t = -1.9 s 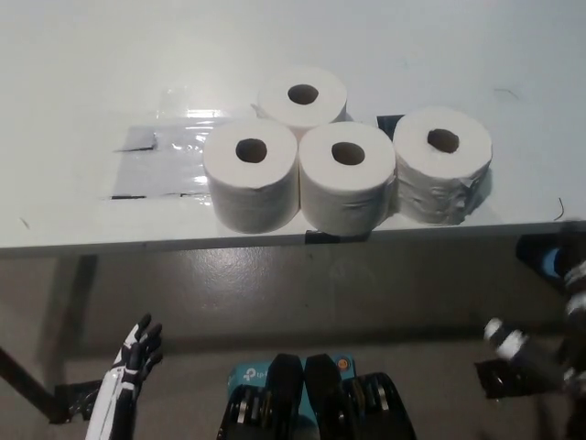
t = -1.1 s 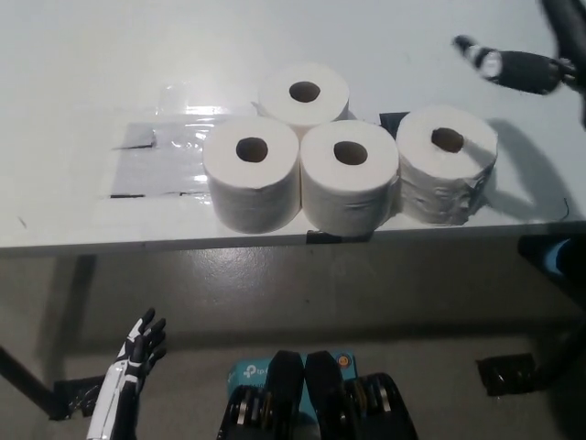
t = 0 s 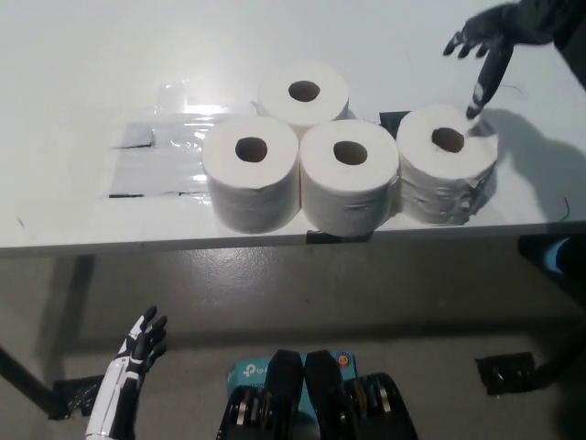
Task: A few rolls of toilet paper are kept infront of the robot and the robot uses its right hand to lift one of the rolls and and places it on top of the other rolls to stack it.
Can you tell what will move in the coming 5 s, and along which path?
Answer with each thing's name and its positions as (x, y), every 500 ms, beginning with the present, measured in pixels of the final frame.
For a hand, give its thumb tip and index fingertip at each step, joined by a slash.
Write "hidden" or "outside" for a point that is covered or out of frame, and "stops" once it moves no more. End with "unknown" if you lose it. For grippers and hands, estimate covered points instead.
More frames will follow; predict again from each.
left robot hand: (143, 335)/(154, 308) (155, 336)/(168, 307) stops
right robot hand: (470, 116)/(445, 53) (483, 72)/(453, 7) (471, 105)/(443, 43) (455, 110)/(433, 48) (452, 110)/(432, 45) (457, 119)/(434, 55) (459, 129)/(433, 64) (455, 138)/(427, 75) (449, 147)/(422, 90) (449, 151)/(428, 103) (446, 152)/(433, 117)

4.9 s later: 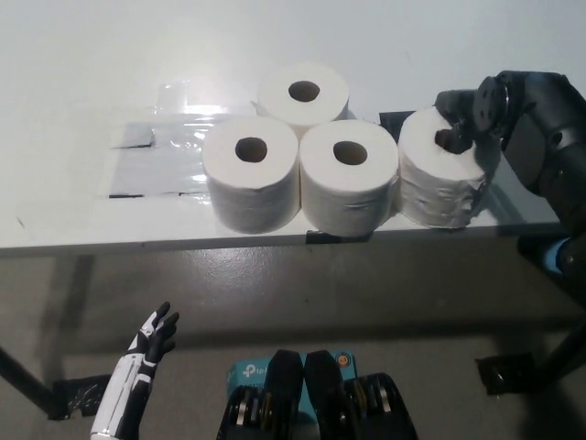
crumpled white toilet paper roll: (449, 167) (451, 170) (466, 128) (473, 97) (457, 60) (422, 22) (370, 45) (338, 82) (332, 87) (332, 91) (320, 92)
left robot hand: (157, 334)/(168, 303) (155, 332)/(166, 301) (153, 333)/(160, 300) (154, 335)/(156, 300) (154, 337)/(153, 302) (152, 338)/(151, 305) (150, 339)/(152, 305) (147, 339)/(153, 305) (147, 339)/(154, 305) (151, 338)/(156, 305) (152, 337)/(158, 302)
right robot hand: (445, 151)/(434, 117) (450, 153)/(428, 115) (467, 117)/(454, 72) (478, 90)/(471, 39) (465, 53)/(460, 12) (437, 16)/(429, 0) (383, 38)/(363, 3) (343, 76)/(318, 22) (334, 79)/(311, 25) (333, 76)/(294, 6) (310, 64)/(291, 0)

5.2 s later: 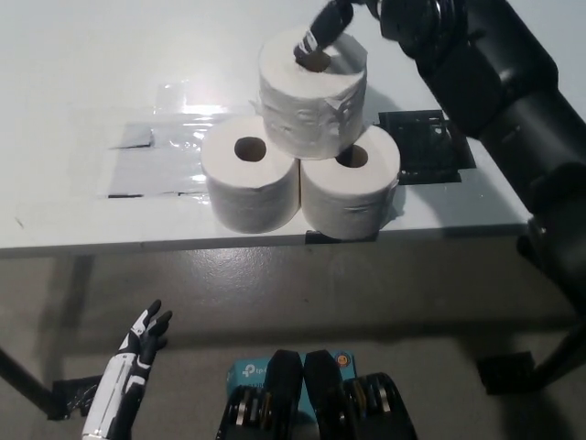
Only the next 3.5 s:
left robot hand: (152, 336)/(158, 301) (187, 341)/(171, 299) (164, 321)/(174, 286) (167, 295)/(177, 261) (158, 281)/(168, 248) (149, 302)/(160, 269) (138, 314)/(152, 283) (129, 311)/(147, 283)
right robot hand: (299, 59)/(291, 0) outside outside (432, 236)/(470, 101) (446, 283)/(505, 168) (420, 353)/(495, 282) (378, 375)/(436, 293) (374, 379)/(426, 293)

